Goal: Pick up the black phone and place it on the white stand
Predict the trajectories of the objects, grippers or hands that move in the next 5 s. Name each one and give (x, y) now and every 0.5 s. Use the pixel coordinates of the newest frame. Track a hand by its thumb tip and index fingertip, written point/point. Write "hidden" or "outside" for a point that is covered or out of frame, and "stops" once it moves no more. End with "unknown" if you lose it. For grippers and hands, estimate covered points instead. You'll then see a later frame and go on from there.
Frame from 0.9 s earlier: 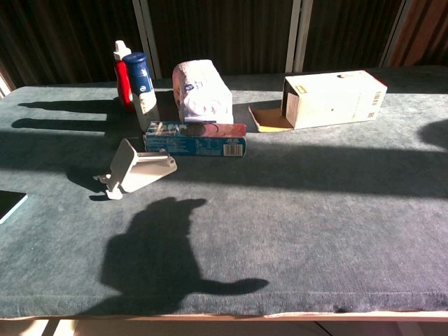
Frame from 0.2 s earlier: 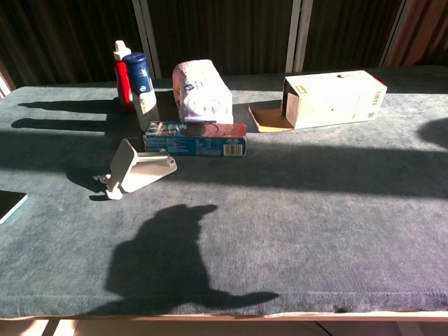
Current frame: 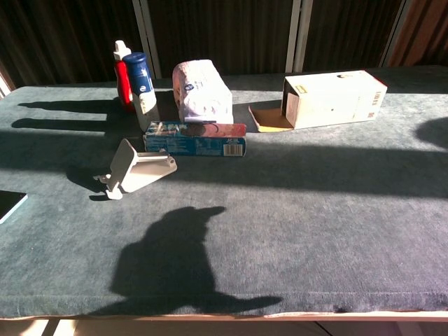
black phone: (3, 207) (3, 207) (3, 207) (5, 206) (5, 200) (2, 177) (1, 158) hidden (87, 129) (105, 126) (112, 132)
black five-fingered robot hand: outside (16, 178)/(1, 186) (18, 177)/(8, 182) (17, 185)/(7, 185) (13, 190)/(3, 185) (9, 173)/(1, 168) (6, 155)/(0, 151) outside (91, 124)/(86, 101) (110, 121)/(106, 98) (118, 128)/(113, 104)

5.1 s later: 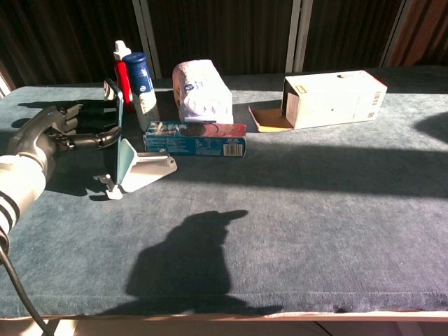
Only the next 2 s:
black phone: (113, 133) (116, 142) (117, 147) (125, 151) (131, 154)
black five-fingered robot hand: (119, 130)/(114, 105) (122, 140)/(117, 114) (123, 145)/(119, 121) (126, 149)/(125, 133) (125, 156)/(130, 142)

